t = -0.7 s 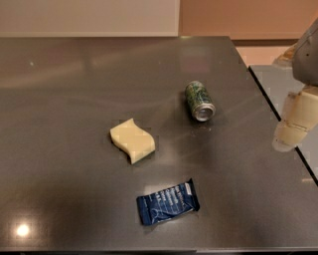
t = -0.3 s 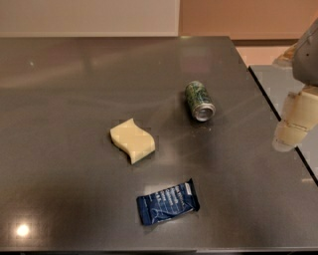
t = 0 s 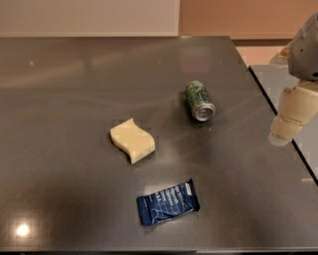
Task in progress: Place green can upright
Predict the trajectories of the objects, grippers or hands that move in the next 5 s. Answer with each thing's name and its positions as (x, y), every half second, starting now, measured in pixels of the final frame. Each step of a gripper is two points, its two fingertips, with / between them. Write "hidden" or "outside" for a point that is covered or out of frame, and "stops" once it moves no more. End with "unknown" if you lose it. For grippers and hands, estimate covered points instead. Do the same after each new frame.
green soda can: (200, 101) (200, 101) (200, 101) (200, 101) (200, 101) (200, 101) (200, 101) (200, 101) (202, 101) (202, 97) (204, 96)
robot gripper with beige fingers: (277, 142)/(272, 63) (255, 123)/(268, 59) (230, 106)/(257, 61) (205, 94)/(244, 65) (182, 90)/(235, 65) (176, 94)/(231, 74) (176, 98)/(226, 81) (180, 100)/(219, 87) (186, 99)/(211, 91) (185, 93)/(209, 84) (188, 92)/(204, 80)

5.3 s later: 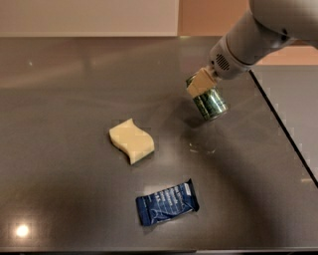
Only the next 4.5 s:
green soda can: (207, 97) (206, 93) (206, 90) (206, 89) (208, 94) (210, 96) (212, 95) (213, 97) stops
robot gripper with beige fingers: (191, 93)/(199, 78) (192, 91)/(202, 74) (193, 88)/(206, 69) (195, 88)/(209, 68) (199, 95)/(211, 73) (202, 97)/(214, 75) (206, 95)/(218, 76) (207, 96)/(220, 79) stops

